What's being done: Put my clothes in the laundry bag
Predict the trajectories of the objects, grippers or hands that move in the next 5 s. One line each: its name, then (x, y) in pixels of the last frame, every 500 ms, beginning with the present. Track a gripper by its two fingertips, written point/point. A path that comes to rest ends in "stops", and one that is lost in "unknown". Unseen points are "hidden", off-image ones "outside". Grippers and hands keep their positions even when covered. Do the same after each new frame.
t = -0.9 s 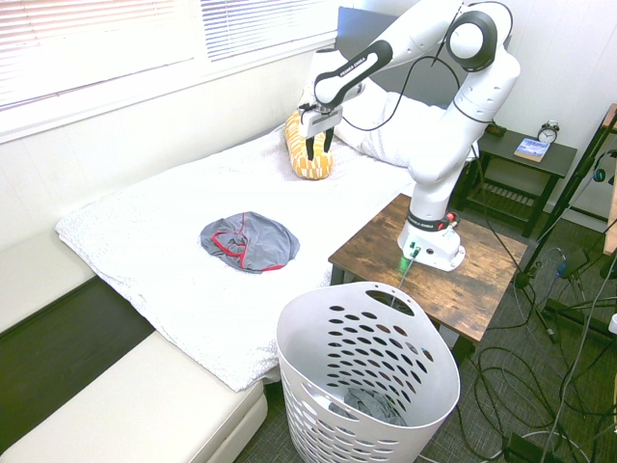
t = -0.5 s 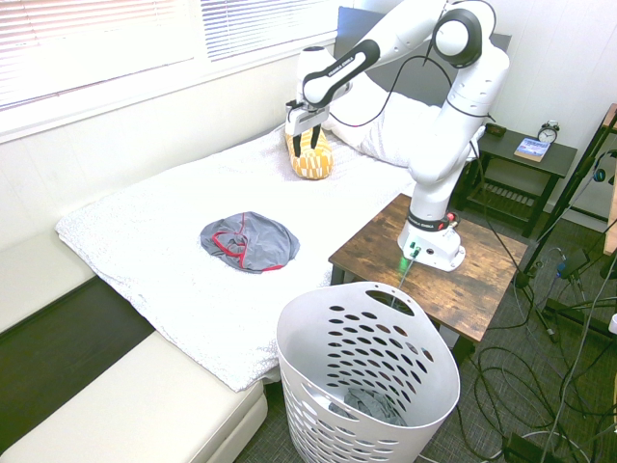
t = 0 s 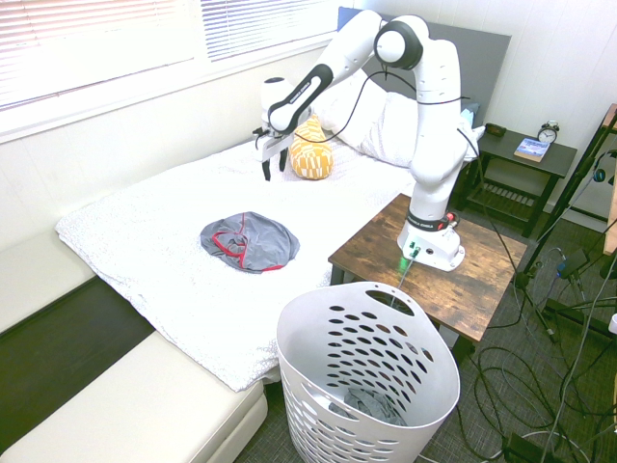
gray shirt with red trim: (251, 243) (251, 243) (251, 244) (251, 245) (251, 245) (248, 242) (240, 231) (232, 221) (245, 219) (267, 221) (297, 242)
robot gripper: (268, 180)/(281, 172) (244, 213)/(258, 203) (244, 232)/(258, 223) (245, 250)/(259, 242) (247, 249)/(257, 243) (245, 240)/(252, 235) (234, 216)/(240, 212) (223, 192)/(228, 188) (237, 178)/(240, 175) (262, 170)/(264, 166) (297, 191)/(297, 187)

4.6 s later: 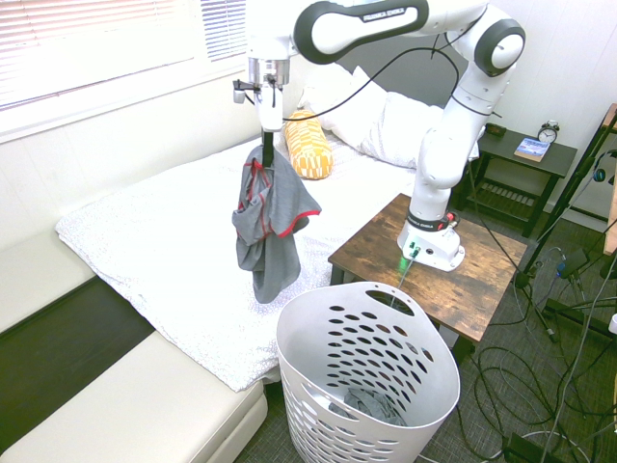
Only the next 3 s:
gray shirt with red trim: (272, 222) (303, 247) (335, 272) (359, 300) (357, 337) (355, 374) (353, 401)
robot gripper: (267, 168)/(269, 164) (305, 196)/(304, 193) (342, 225)/(340, 221) (366, 244)/(363, 240) (337, 223)/(335, 218) (307, 202)/(308, 196) (285, 187)/(287, 179)

